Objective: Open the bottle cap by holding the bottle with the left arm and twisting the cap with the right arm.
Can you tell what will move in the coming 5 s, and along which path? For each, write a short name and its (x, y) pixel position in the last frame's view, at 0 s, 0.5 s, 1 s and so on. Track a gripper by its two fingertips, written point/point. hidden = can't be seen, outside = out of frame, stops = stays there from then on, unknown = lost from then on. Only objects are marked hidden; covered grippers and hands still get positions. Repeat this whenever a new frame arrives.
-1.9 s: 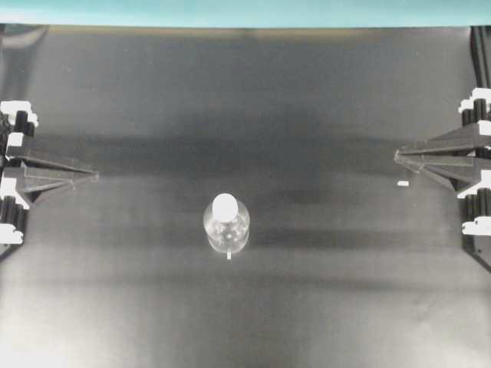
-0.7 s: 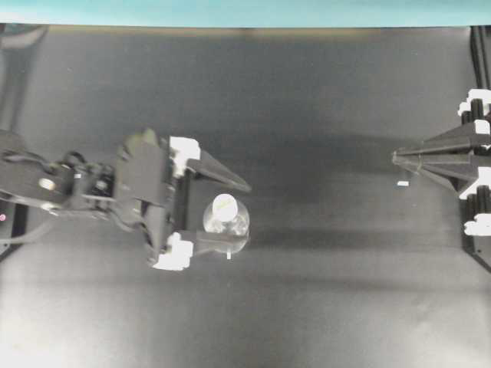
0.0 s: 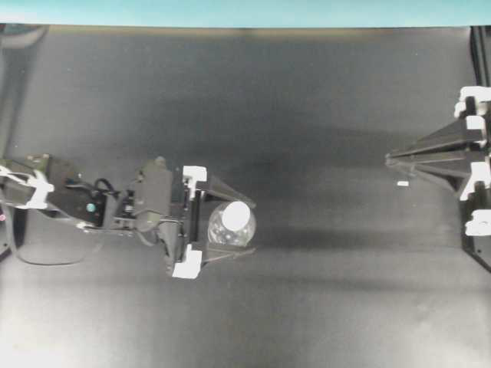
white bottle cap: (236, 215) (219, 207) (221, 206) (221, 207) (221, 207) (221, 208) (220, 209) (221, 207) stops
robot's left gripper: (256, 204)/(253, 254) (249, 210)/(247, 257) (251, 215)/(248, 256) stops
robot's right gripper: (396, 163)/(396, 156) (386, 171)/(386, 164) (371, 205)/(377, 177) (263, 240)/(298, 202) (204, 217)/(248, 187) (203, 219)/(241, 192) (215, 215)/(237, 197) (233, 218)/(237, 190) (241, 216)/(228, 190) (239, 214)/(225, 188) (241, 217)/(217, 174)

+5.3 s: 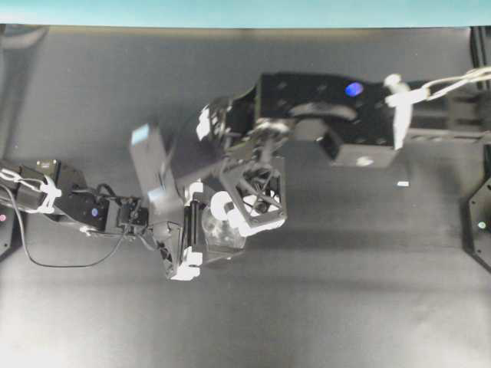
robot's right gripper: (242, 215)/(225, 167) (225, 209)/(250, 163) (206, 214)/(247, 183) (216, 214)/(242, 195) (225, 213)/(241, 191) (234, 220)/(228, 192) (237, 218)/(225, 192) (239, 217)/(227, 191) (241, 227)/(223, 174) (226, 202)/(243, 149) (200, 235)/(237, 190)

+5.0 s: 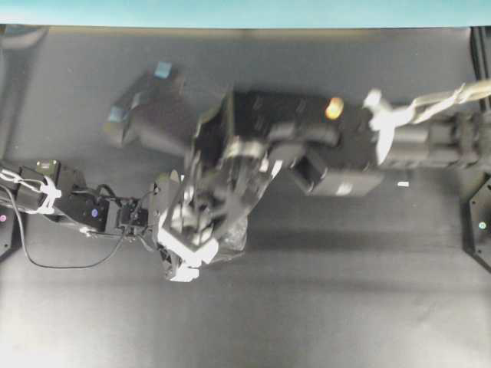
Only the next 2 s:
robot's right gripper: (200, 235)/(237, 190) (210, 235)/(245, 193) (215, 223)/(235, 199) (224, 219)/(235, 193) (235, 222)/(228, 194)

